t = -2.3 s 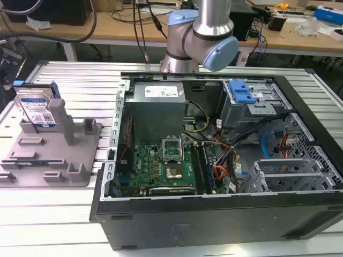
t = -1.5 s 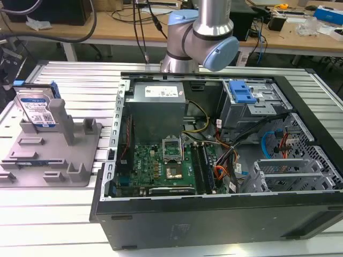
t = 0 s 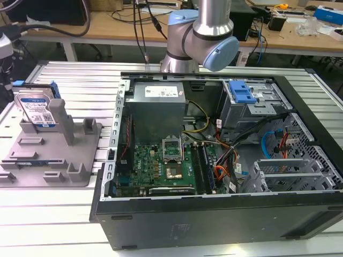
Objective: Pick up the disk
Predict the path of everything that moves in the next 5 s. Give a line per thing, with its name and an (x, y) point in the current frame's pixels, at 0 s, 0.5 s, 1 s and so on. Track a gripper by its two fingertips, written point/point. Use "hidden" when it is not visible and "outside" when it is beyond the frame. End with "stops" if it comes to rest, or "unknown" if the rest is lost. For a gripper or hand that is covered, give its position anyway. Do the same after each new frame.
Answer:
robot gripper: (12, 100)/(0, 109) (12, 101)/(0, 109) (12, 101)/(0, 108) (12, 102)/(0, 108) (12, 102)/(0, 108) (12, 102)/(0, 110) (14, 100)/(1, 110) (17, 97)/(2, 110) stops

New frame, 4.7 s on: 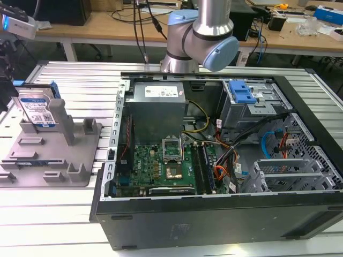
robot gripper: (17, 96)/(4, 111) (18, 95)/(6, 110) (17, 93)/(6, 108) (13, 89)/(3, 102) (9, 86)/(1, 97) (9, 82)/(1, 92) (11, 78)/(2, 88) (13, 76)/(4, 86) (14, 74)/(6, 84) (16, 74)/(7, 84) (17, 75)/(8, 85)

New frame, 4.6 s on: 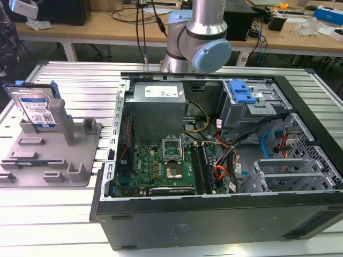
robot gripper: (16, 74)/(7, 84) (17, 75)/(8, 85) (19, 76)/(9, 86) (20, 78)/(11, 87) (21, 79)/(12, 89) (23, 82)/(14, 92) (24, 84)/(15, 94) (25, 85)/(16, 96) (26, 87)/(17, 97) stops

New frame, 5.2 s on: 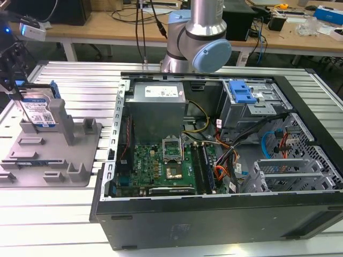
hard disk in blue caddy: (39, 107) (39, 107) (39, 107) (39, 107) (39, 107) (39, 107) (39, 107) (34, 97) (30, 87) (25, 77) (21, 68)
robot gripper: (27, 89)/(18, 100) (26, 91)/(19, 100) (25, 92)/(20, 101) (25, 93)/(21, 101) (25, 93)/(21, 101) (25, 93)/(21, 101) (25, 94)/(21, 101) (18, 81)/(16, 88) (12, 69)/(10, 76) (6, 57)/(5, 64) (1, 47)/(0, 54)

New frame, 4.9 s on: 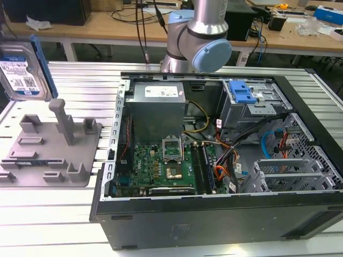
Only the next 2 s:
hard disk in blue caddy: (21, 70) (18, 62) (15, 55) (12, 47) (9, 39)

